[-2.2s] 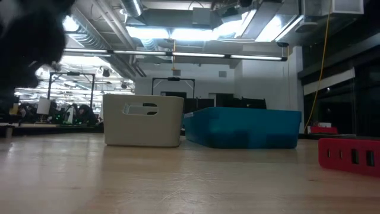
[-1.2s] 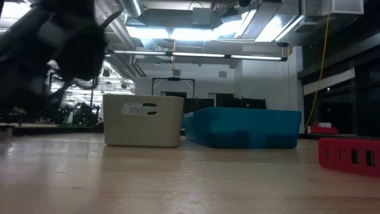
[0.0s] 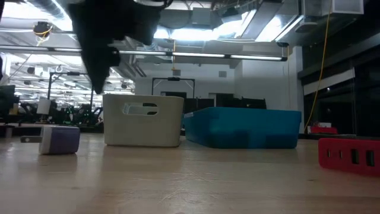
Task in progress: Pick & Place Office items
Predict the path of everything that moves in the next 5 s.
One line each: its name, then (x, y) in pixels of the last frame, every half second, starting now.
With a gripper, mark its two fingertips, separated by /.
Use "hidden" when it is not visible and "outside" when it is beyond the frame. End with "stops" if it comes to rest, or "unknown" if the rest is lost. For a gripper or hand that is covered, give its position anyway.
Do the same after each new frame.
purple and white charger: (58, 140) (58, 140) (58, 140) (60, 140) (62, 141) (61, 140) (99, 56) (188, 45) (203, 64) (217, 82) hidden
left gripper: (96, 91)/(99, 95) (87, 101)/(99, 100) (77, 112)/(99, 106) (74, 129)/(86, 127) (68, 148)/(65, 152) (64, 152)/(56, 157) (99, 63)/(122, 71) (188, 58)/(201, 47) (203, 74)/(214, 64) (218, 90)/(228, 80) (224, 79)/(235, 68)

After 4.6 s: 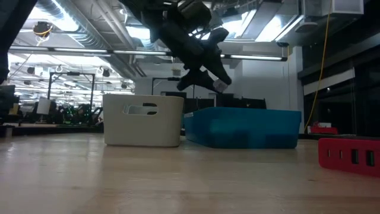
left gripper: (221, 93)/(230, 84) (225, 76)/(236, 64) (230, 58)/(241, 43) outside outside outside outside outside outside outside outside
right gripper: outside outside outside outside outside outside outside outside (314, 95)/(345, 85) (324, 117)/(357, 113) (329, 133)/(356, 137)

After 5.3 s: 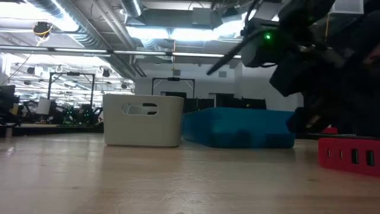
blue plastic bin: (239, 128) (239, 128) (265, 89) (256, 111) (248, 128) stops
pale pink charger: hidden hidden hidden hidden (361, 144) (361, 144) (361, 144) (361, 144) (362, 144) (352, 136) (297, 93)
right gripper: (343, 140)/(373, 140) (254, 103)/(267, 76) (325, 136)/(356, 138) (281, 93)/(300, 83) (253, 59)/(262, 41) (293, 70)/(305, 61) (337, 104)/(366, 106) (341, 116)/(367, 117) (349, 130)/(359, 131) (349, 135)/(337, 136) (299, 92)/(282, 93)

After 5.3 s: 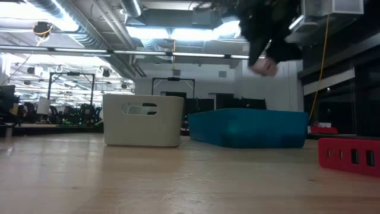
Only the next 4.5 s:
red multiport USB charger: (353, 156) (353, 156) (353, 156) (353, 156) (353, 156) (349, 155) (335, 144) (323, 145) (320, 149) (320, 149)
left gripper: outside outside (221, 30)/(242, 20) (270, 106)/(299, 95) (311, 134)/(356, 122) (323, 134)/(376, 122) (301, 152)/(351, 141) (262, 159)/(306, 153) (258, 100)/(285, 109) (275, 84)/(272, 96)
right gripper: (269, 65)/(250, 67) (263, 63)/(248, 55) (258, 60)/(245, 44) outside outside outside outside outside outside outside

